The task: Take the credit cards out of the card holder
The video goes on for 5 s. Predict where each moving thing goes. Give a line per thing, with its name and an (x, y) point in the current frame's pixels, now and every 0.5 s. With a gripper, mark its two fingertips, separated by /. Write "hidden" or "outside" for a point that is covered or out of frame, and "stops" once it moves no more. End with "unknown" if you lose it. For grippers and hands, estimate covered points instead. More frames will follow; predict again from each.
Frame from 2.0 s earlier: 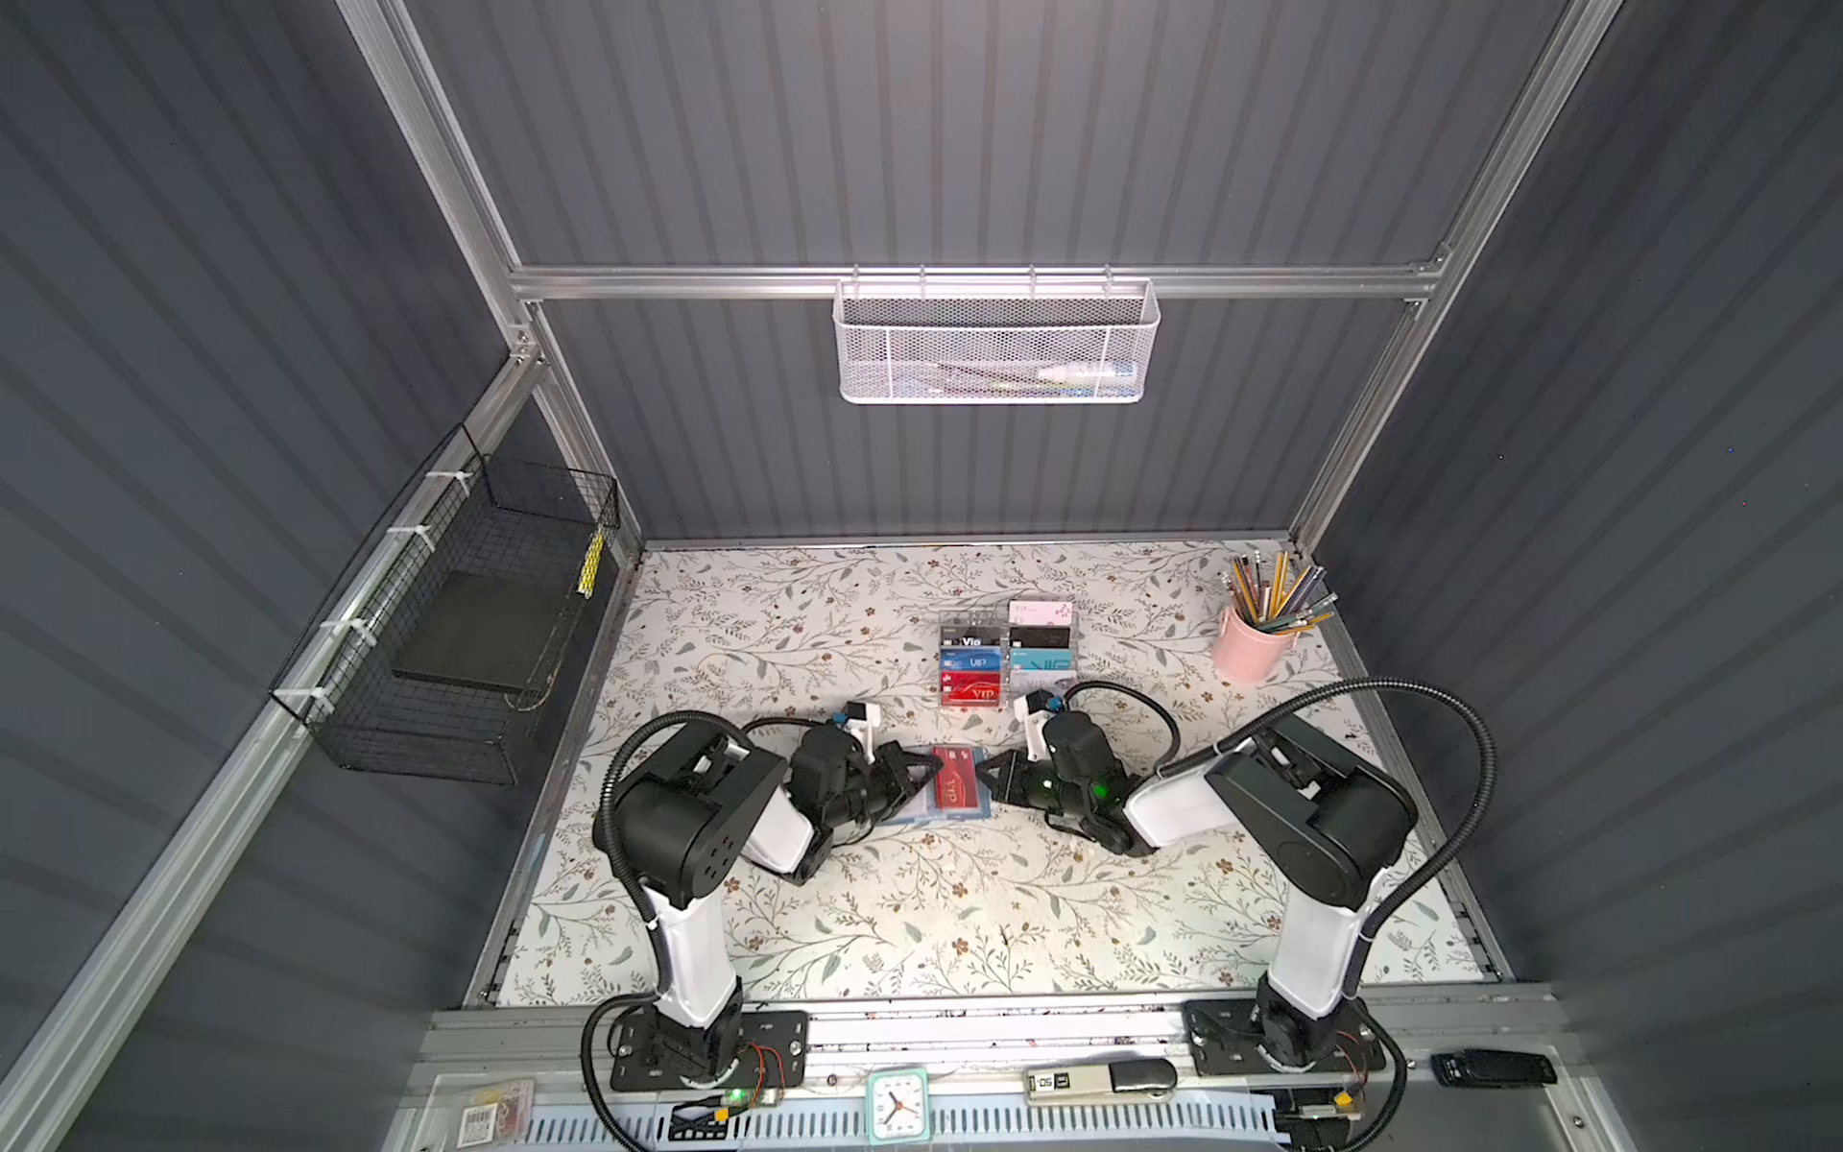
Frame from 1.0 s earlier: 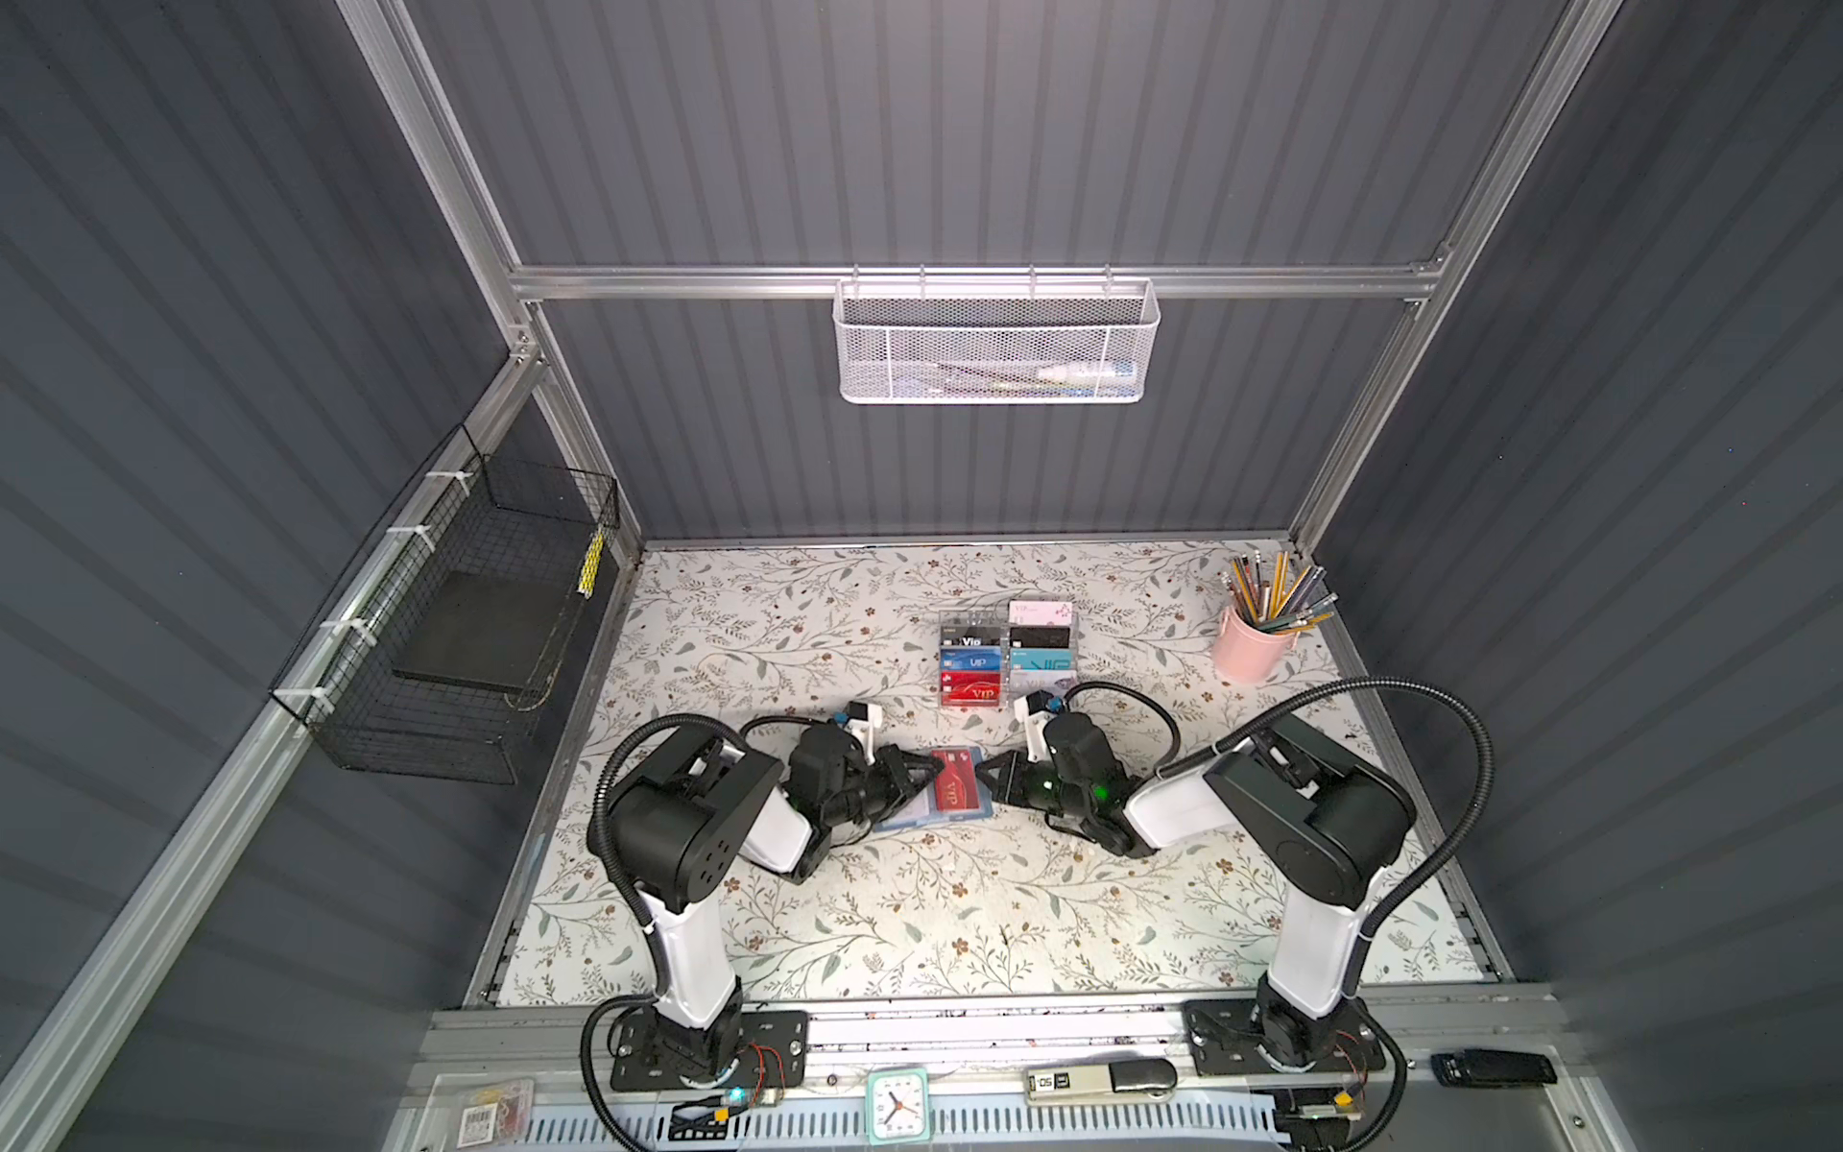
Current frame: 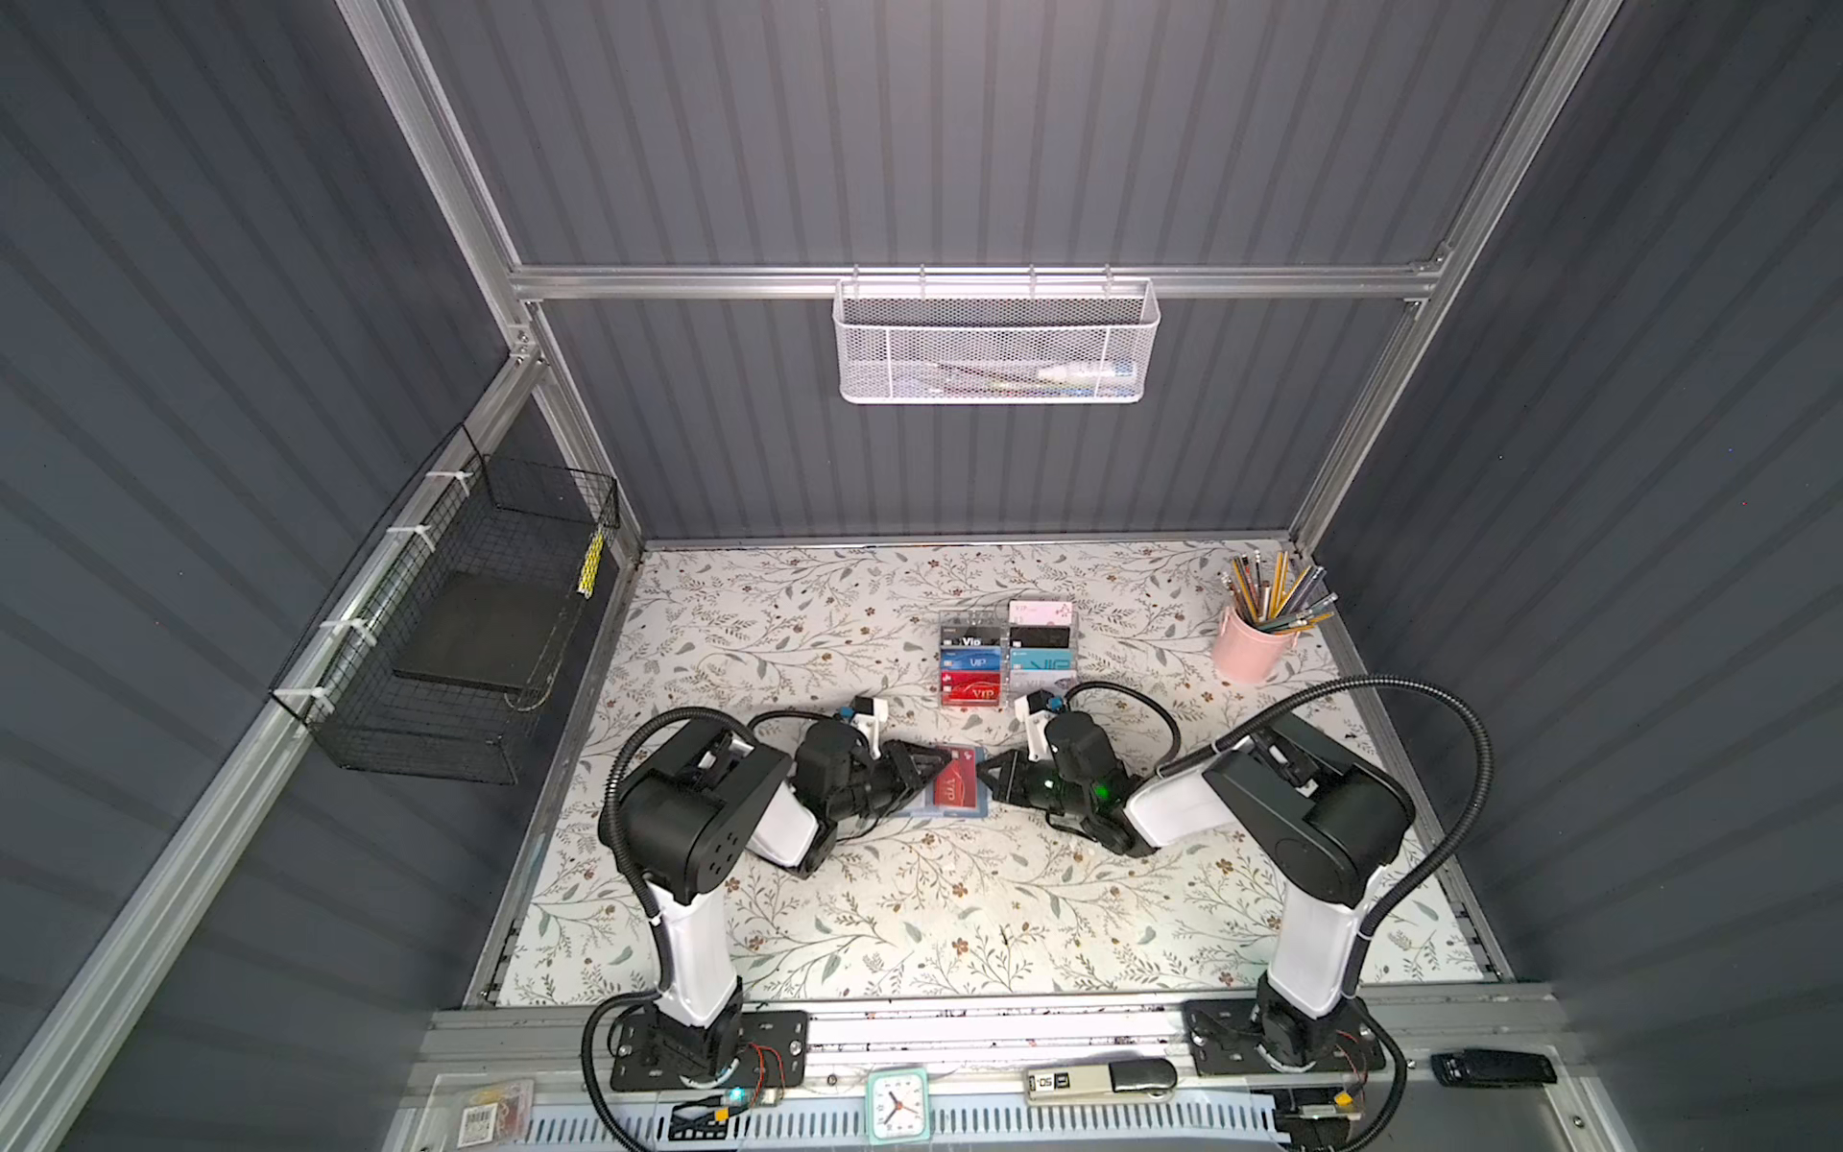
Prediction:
red credit card: (956, 778) (955, 778) (953, 778) (953, 778) (950, 778) (947, 778) (942, 778) (939, 778) (925, 772) (920, 741) (927, 700)
robot's left gripper: (945, 764)/(951, 758) (942, 767)/(947, 761) (943, 766)/(947, 760) (939, 765)/(943, 760) (935, 765)/(938, 760) (930, 766)/(933, 762) (927, 765)/(929, 762) (925, 764)/(926, 764) (912, 767)/(912, 767) (904, 732)/(905, 731) (909, 696)/(910, 695)
robot's right gripper: (977, 768)/(977, 768) (977, 768)/(977, 768) (978, 768)/(978, 768) (978, 768)/(978, 768) (978, 768)/(979, 768) (978, 768)/(978, 768) (978, 769)/(979, 769) (978, 769)/(979, 769) (977, 771)/(989, 772) (976, 770)/(1005, 771) (966, 727)/(1010, 726)

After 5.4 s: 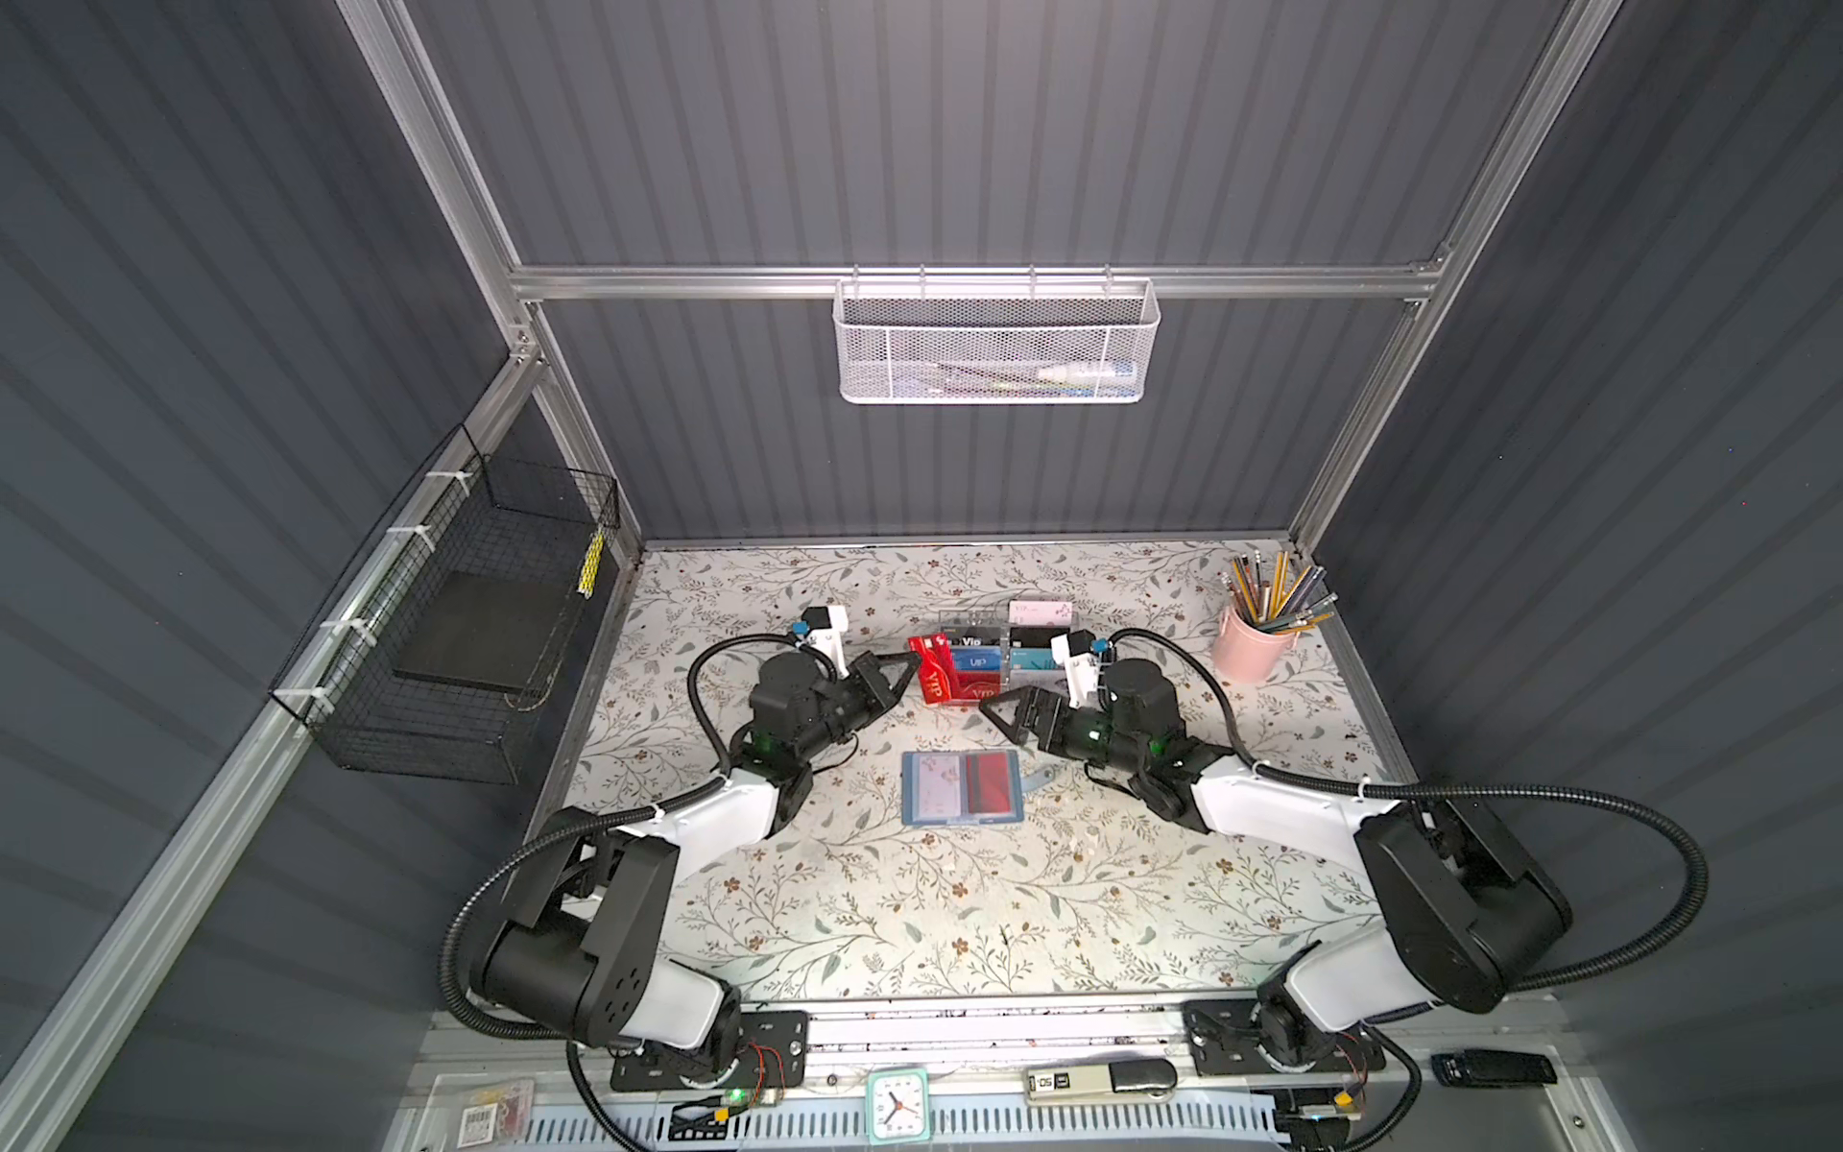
red credit card: (933, 668) (979, 654) (991, 642) (994, 647) (999, 648) (1010, 632) (994, 650) (981, 662) (973, 668) stops
robot's left gripper: (919, 659)/(920, 658) (964, 645)/(965, 644) (972, 637)/(973, 637) (975, 637)/(976, 637) (962, 656)/(986, 635) (911, 669)/(963, 657) (890, 724)/(953, 718) stops
robot's right gripper: (982, 703)/(1018, 711) (997, 664)/(1012, 672) (1001, 662)/(1007, 666) (1007, 663)/(1007, 663) (1016, 660)/(1017, 660) (1032, 637)/(1032, 637) (1008, 663)/(1008, 662) (1002, 665)/(1002, 664) (987, 660)/(987, 660) (985, 660)/(985, 660) (986, 676)/(987, 675)

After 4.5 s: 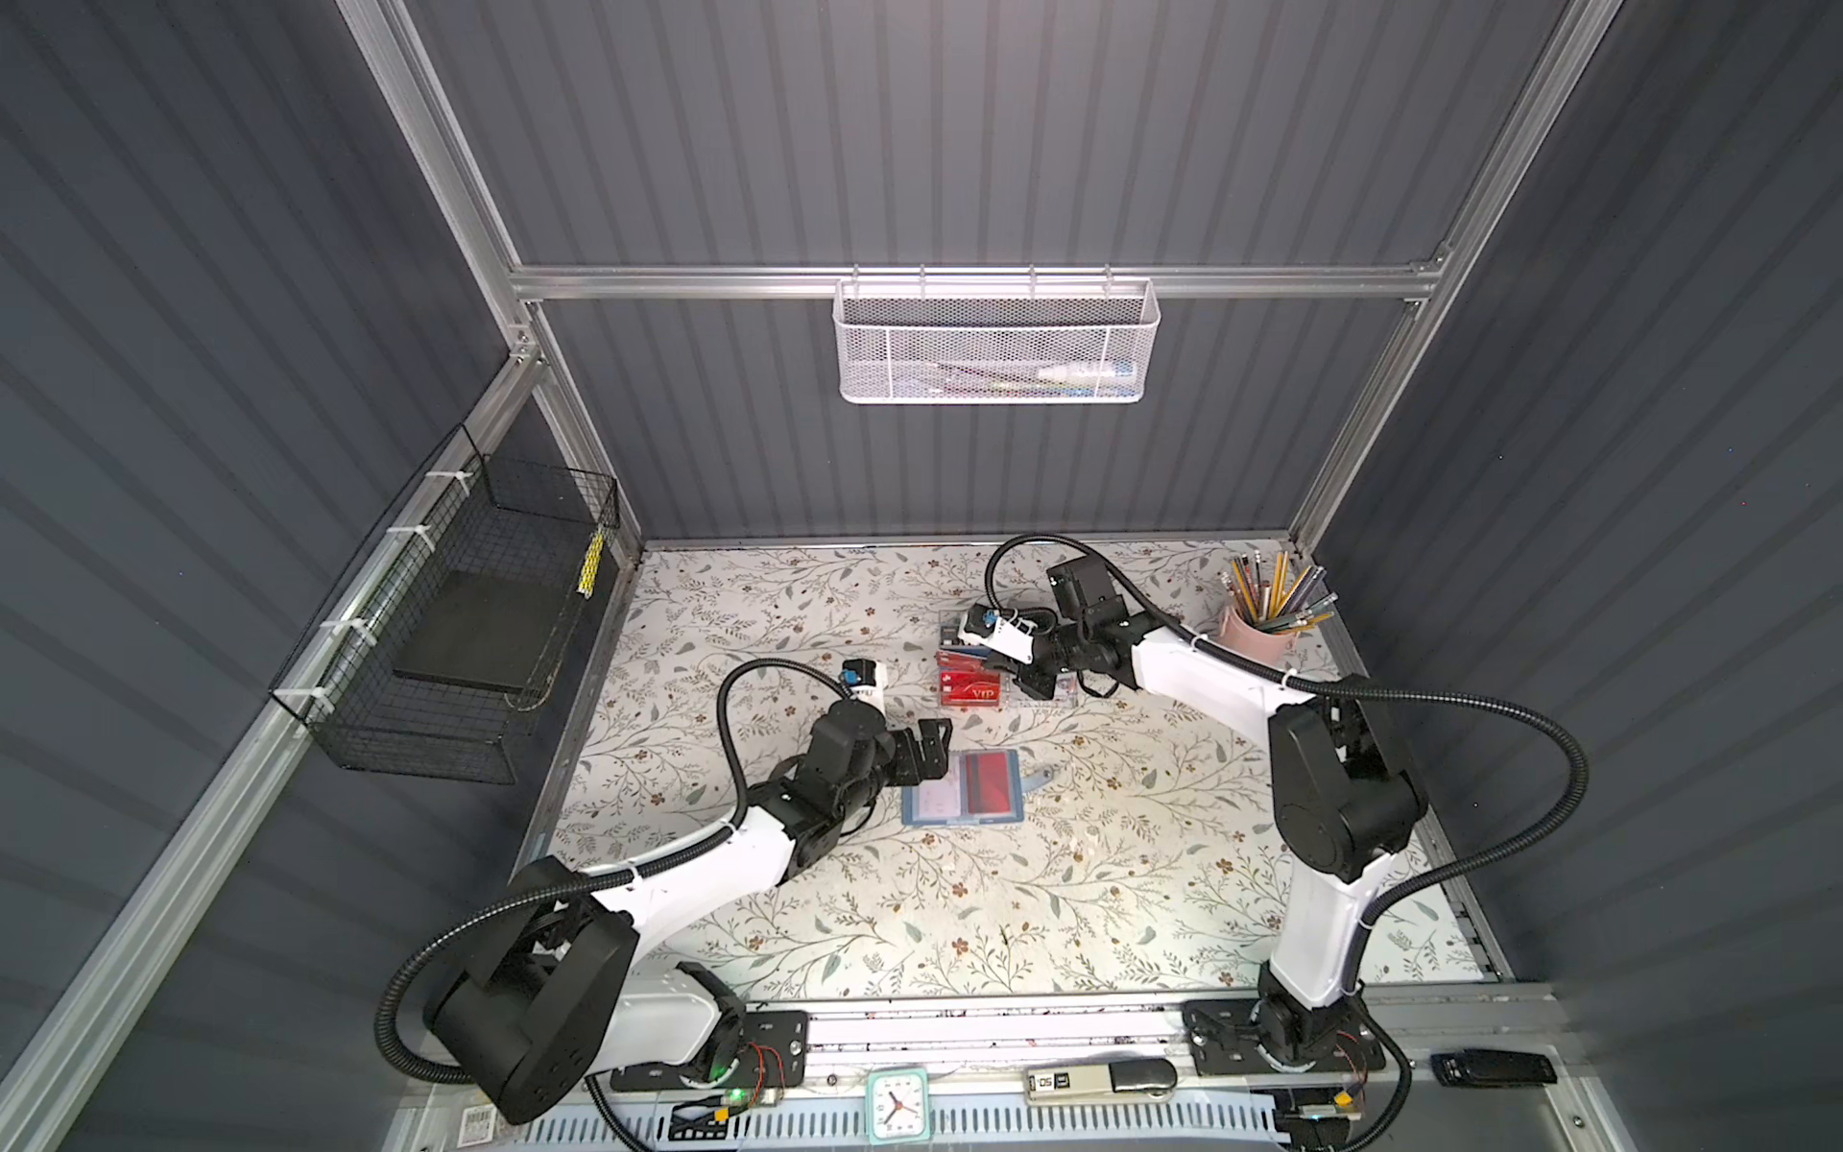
robot's left gripper: (886, 730)/(950, 726) (886, 730)/(950, 726) (887, 731)/(951, 727) (888, 731)/(952, 728) (889, 730)/(952, 727) (887, 732)/(951, 728) (880, 735)/(944, 728) (891, 759)/(952, 749) (912, 779)/(966, 762) (918, 779)/(968, 757) (908, 796)/(952, 765)
robot's right gripper: (985, 660)/(985, 660) (986, 676)/(987, 675) (988, 675)/(988, 675) (987, 669)/(988, 665) (987, 671)/(989, 664) (991, 654)/(997, 638) (1001, 646)/(1045, 592) (1035, 655)/(1089, 640) (997, 733)/(1051, 721) (980, 778)/(1032, 764) (976, 781)/(1025, 767)

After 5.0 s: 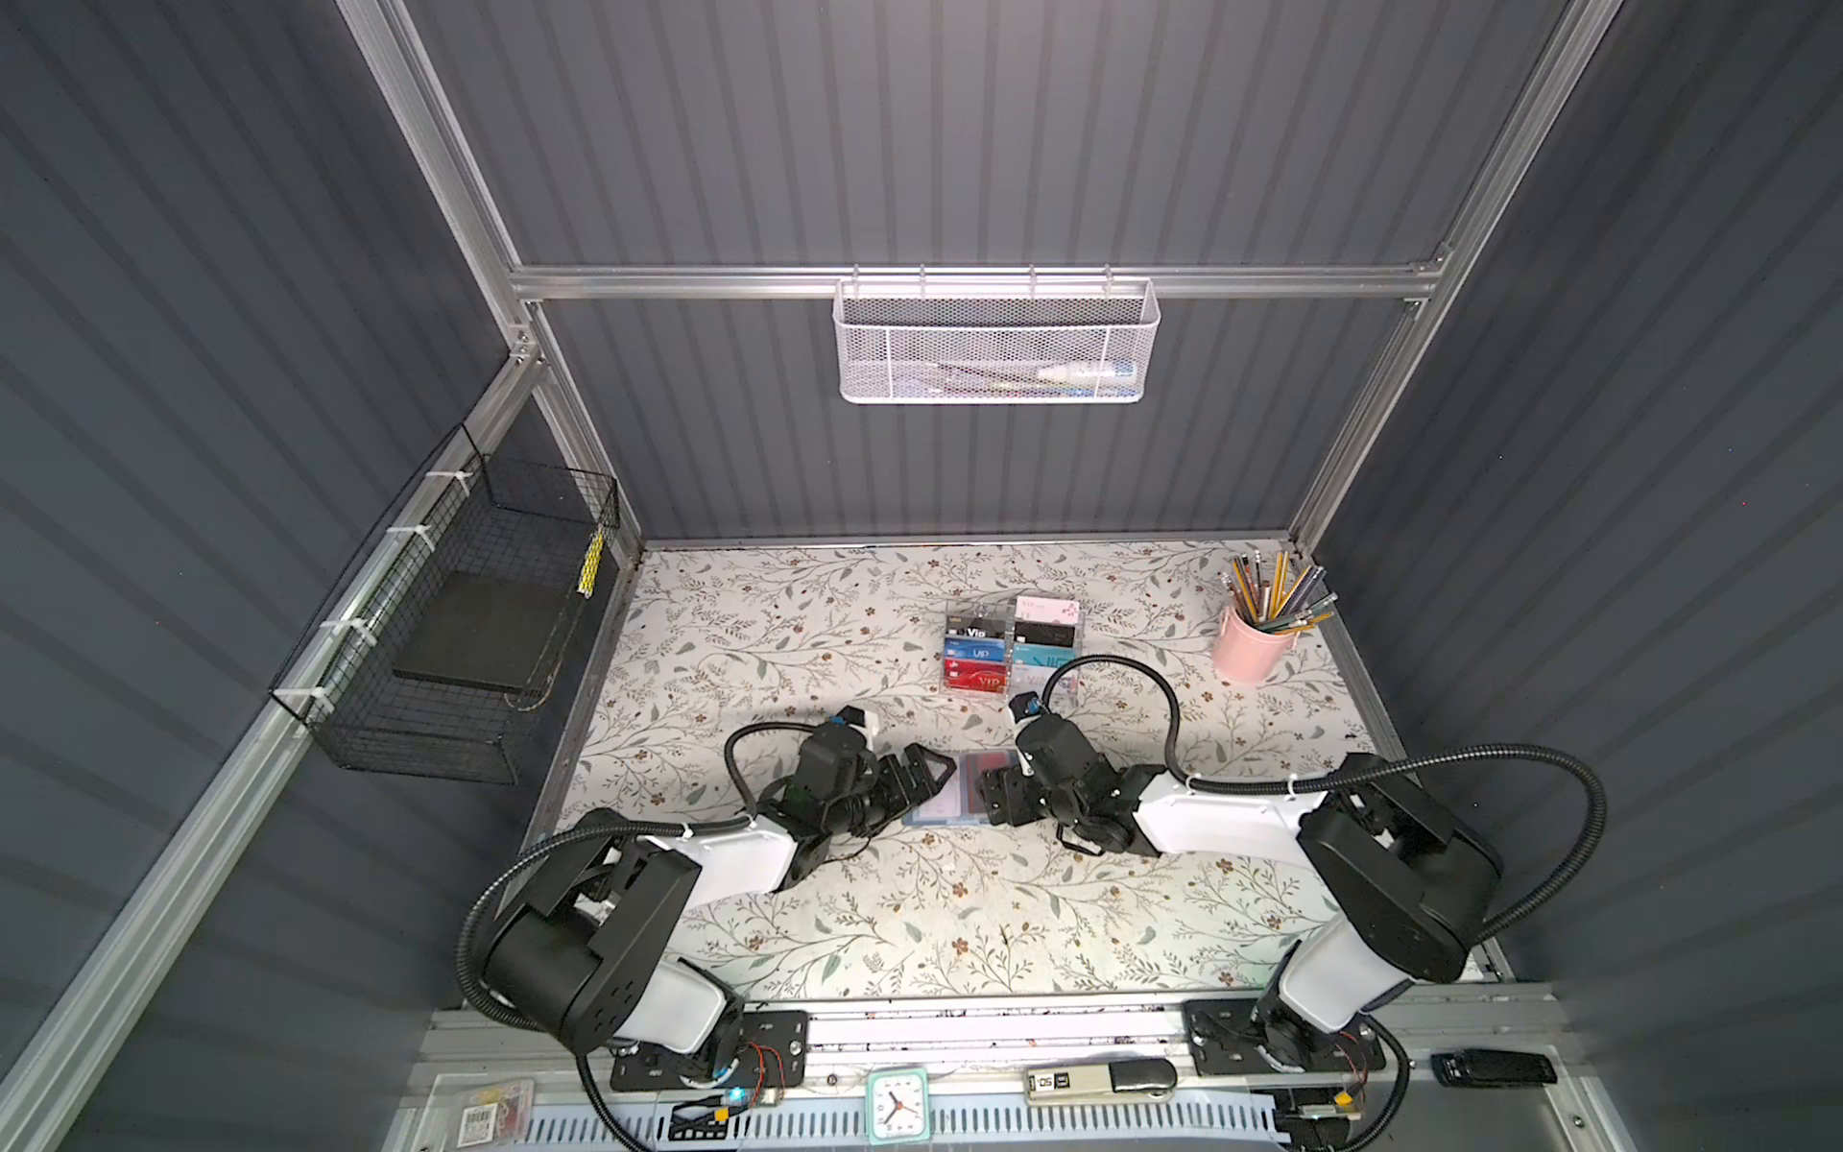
robot's left gripper: (909, 796)/(952, 765) (918, 794)/(958, 763) (917, 787)/(957, 756) (907, 787)/(951, 756) (904, 788)/(951, 758) (906, 789)/(953, 759) (922, 781)/(967, 753) (946, 767)/(990, 742) (962, 772)/(1006, 746) (949, 749)/(994, 724) (935, 768)/(978, 741)
robot's right gripper: (976, 781)/(1025, 767) (983, 782)/(1014, 774) (981, 776)/(1002, 771) (979, 775)/(998, 770) (978, 775)/(996, 771) (979, 775)/(996, 771) (980, 775)/(997, 771) (984, 778)/(1004, 774) (1016, 789)/(1037, 786) (1003, 777)/(1024, 773) (989, 773)/(1006, 770)

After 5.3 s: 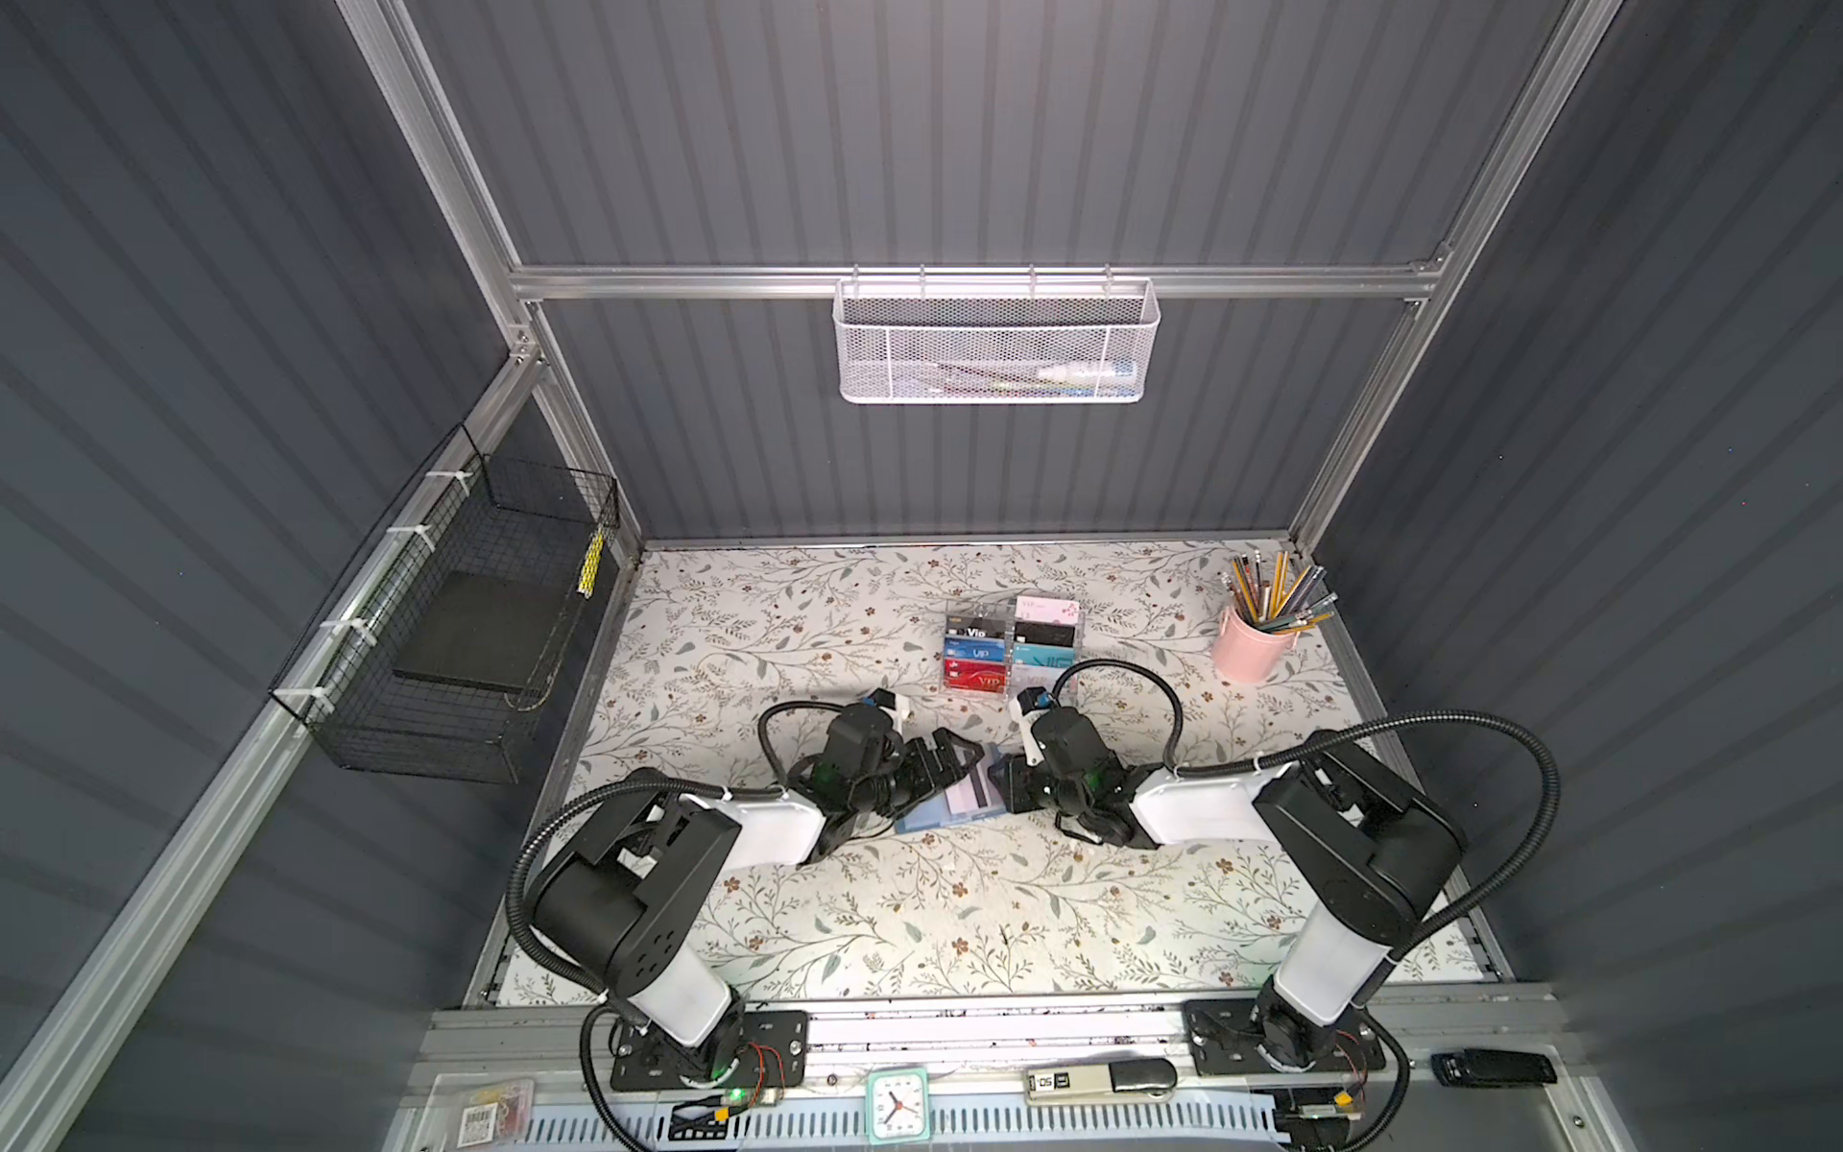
robot's left gripper: (939, 781)/(982, 753) (947, 777)/(986, 751) (950, 778)/(976, 759) (951, 786)/(965, 777) (953, 788)/(959, 784) (953, 791)/(955, 789) stops

